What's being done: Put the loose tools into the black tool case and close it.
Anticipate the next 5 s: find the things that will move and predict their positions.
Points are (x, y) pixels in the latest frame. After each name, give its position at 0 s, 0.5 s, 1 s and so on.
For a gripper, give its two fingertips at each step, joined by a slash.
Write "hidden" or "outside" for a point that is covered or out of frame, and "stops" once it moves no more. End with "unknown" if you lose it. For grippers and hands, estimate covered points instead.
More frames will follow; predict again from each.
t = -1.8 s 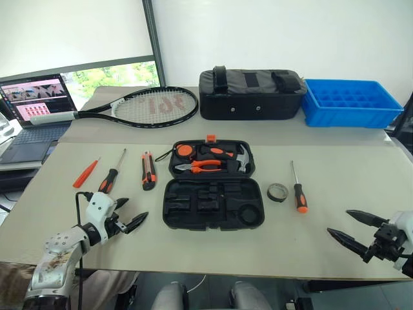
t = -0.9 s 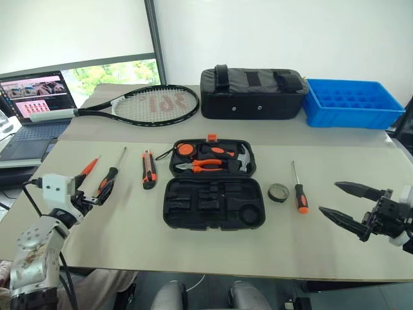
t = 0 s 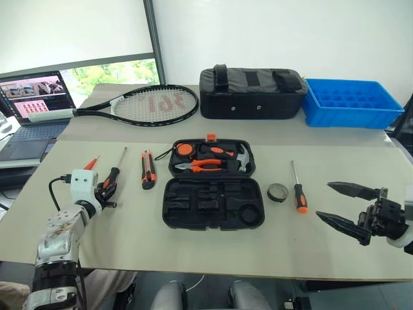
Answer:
black and orange screwdriver: (112, 174) (130, 130) (185, 162) (209, 179) (207, 182) (199, 181) (200, 182) (205, 181) stops
orange voltage tester pen: (85, 172) hidden (90, 169) (90, 169) (86, 171) (84, 173) (87, 171) (90, 169) (92, 169) (93, 169) (90, 170)
left gripper: (105, 183)/(116, 183) (117, 139)/(129, 145) (173, 163)/(177, 170) (196, 176)/(196, 184) (193, 179)/(192, 187) (186, 178)/(185, 187) (185, 178)/(182, 188) (192, 169)/(190, 181) (209, 169)/(209, 174) (215, 178)/(214, 183) (210, 171)/(209, 177)
right gripper: (327, 184)/(316, 212) (321, 185)/(316, 218) (330, 189)/(328, 222) (339, 188)/(337, 219) (344, 185)/(340, 215) (344, 183)/(340, 214) (343, 184)/(339, 215) (343, 187)/(339, 218) (343, 187)/(339, 218) (343, 188)/(339, 219) (331, 188)/(321, 212)

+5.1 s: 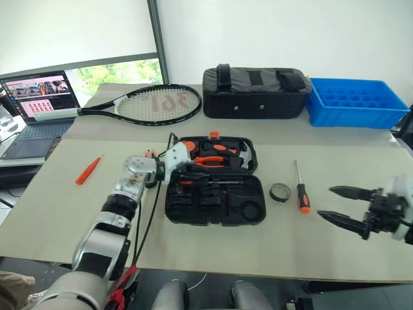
black and orange screwdriver: (302, 191) (303, 192) (300, 189) (291, 158) (261, 163) (245, 174) (229, 185) (226, 188) stops
left gripper: (209, 170)/(208, 176) (195, 161)/(191, 189) (193, 160)/(188, 194) (173, 164)/(174, 196) (158, 170)/(162, 200) (149, 170)/(156, 201) (141, 171)/(150, 201) (141, 171)/(149, 202) (142, 171)/(149, 202) (130, 170)/(141, 197) (101, 166)/(120, 183)
right gripper: (328, 189)/(317, 211) (324, 190)/(302, 200) (314, 197)/(299, 201) (310, 168)/(299, 174) (280, 160)/(272, 172) (262, 158)/(255, 176) (244, 155)/(238, 179) (228, 158)/(224, 175) (222, 170)/(219, 177) (222, 171)/(220, 178) (232, 164)/(227, 178)

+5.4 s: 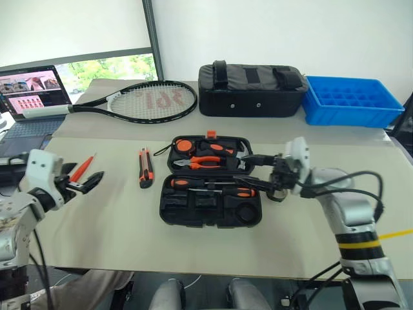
orange voltage tester pen: (81, 170) (82, 170) (84, 170) (85, 160) (106, 143) (175, 164) (207, 189) (199, 193) (194, 193) stops
left gripper: (77, 163)/(104, 172) (68, 170)/(93, 175) (75, 174)/(96, 177) (79, 170)/(89, 172) (96, 157)/(103, 160) (158, 171)/(160, 177) (187, 189)/(185, 197) (178, 191)/(176, 199) (174, 185)/(172, 196) (174, 176)/(172, 192) (174, 167)/(171, 188)
right gripper: (240, 158)/(232, 178) (257, 155)/(248, 183) (268, 155)/(258, 184) (271, 158)/(262, 187) (274, 161)/(265, 190) (287, 178)/(280, 208) (300, 188)/(292, 217) (302, 184)/(292, 213) (301, 182)/(291, 211) stops

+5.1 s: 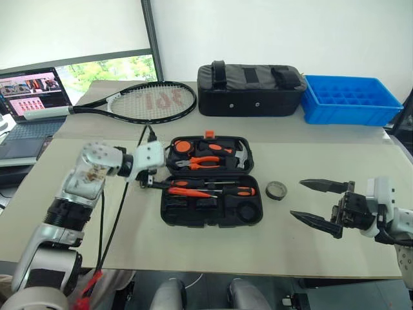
orange voltage tester pen: (191, 192) (192, 192) (193, 192) (193, 192) (193, 192) (193, 192) (193, 192) (195, 191) (200, 191) (189, 192) (190, 196)
left gripper: (174, 165)/(171, 187) (187, 175)/(187, 183) (184, 182)/(183, 187) (184, 181)/(183, 187) (186, 178)/(185, 183) (183, 180)/(181, 185) (189, 176)/(185, 185) (193, 180)/(186, 190) (194, 185)/(189, 192) (183, 187)/(180, 193) (185, 192)/(182, 198)

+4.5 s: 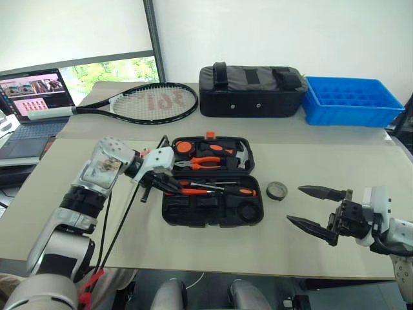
left gripper: (183, 187)/(180, 193) (185, 192)/(182, 198) (187, 194)/(185, 199) (190, 189)/(185, 204) (206, 188)/(199, 191) (206, 192)/(202, 197) (217, 176)/(214, 181) (214, 159)/(212, 164) (192, 148)/(193, 153) (170, 136)/(175, 141) (151, 143)/(160, 149)
right gripper: (297, 188)/(286, 216) (296, 185)/(286, 214) (296, 185)/(286, 214) (296, 185)/(286, 214) (297, 183)/(286, 212) (297, 185)/(286, 213) (296, 183)/(285, 212) (295, 181)/(284, 210) (293, 180)/(283, 209) (292, 180)/(282, 209) (289, 175)/(281, 205)

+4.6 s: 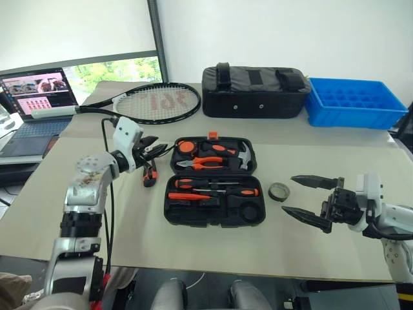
orange and black utility knife: (150, 168) (144, 164) (139, 159) (140, 139) (196, 207) (206, 211) stops
left gripper: (159, 137)/(168, 145) (149, 145)/(158, 150) (138, 152)/(149, 155) (134, 144)/(148, 147) (184, 204)/(188, 218) (199, 206)/(199, 220) (201, 204)/(196, 221) (214, 191)/(211, 203) (218, 199)/(216, 203) (219, 202)/(216, 206) (216, 201)/(213, 206)
right gripper: (290, 178)/(281, 207) (289, 175)/(281, 204) (288, 172)/(280, 202) (287, 170)/(280, 200) (292, 182)/(286, 212) (298, 185)/(291, 216) stops

